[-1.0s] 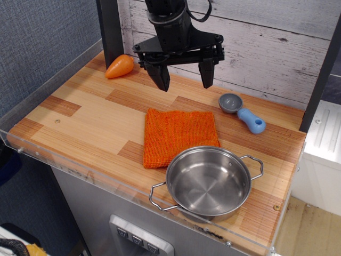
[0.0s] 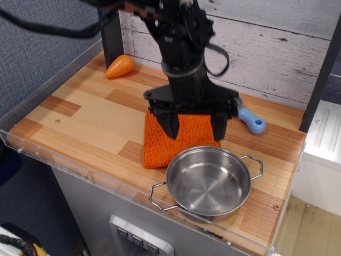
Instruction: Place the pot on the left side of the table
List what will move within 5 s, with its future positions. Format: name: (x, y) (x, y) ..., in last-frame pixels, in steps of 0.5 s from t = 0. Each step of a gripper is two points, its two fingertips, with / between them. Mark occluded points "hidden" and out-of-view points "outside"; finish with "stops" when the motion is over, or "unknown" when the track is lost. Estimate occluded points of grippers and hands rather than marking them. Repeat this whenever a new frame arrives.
silver metal pot: (208, 183) (208, 183) (208, 183) (211, 184) (217, 185) (222, 158) (226, 131) (196, 101) (167, 81) (142, 86) (142, 89)
black robot gripper: (174, 139)/(219, 141) (159, 158)/(203, 164) (150, 175)/(193, 183) (161, 184)/(185, 189) (173, 190)/(183, 193) (176, 162)/(186, 165) (178, 135)/(190, 137) (155, 107)/(164, 107) (132, 89)/(142, 87) (111, 96)/(120, 94) (111, 100)/(120, 97)

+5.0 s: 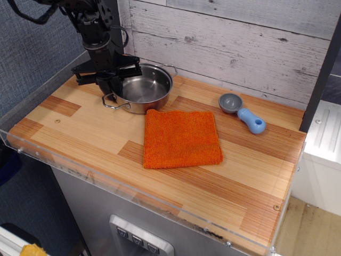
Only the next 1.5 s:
black robot gripper: (111, 100)/(120, 97) (111, 103)/(129, 99) (108, 102)/(143, 97) (101, 78)/(138, 73)

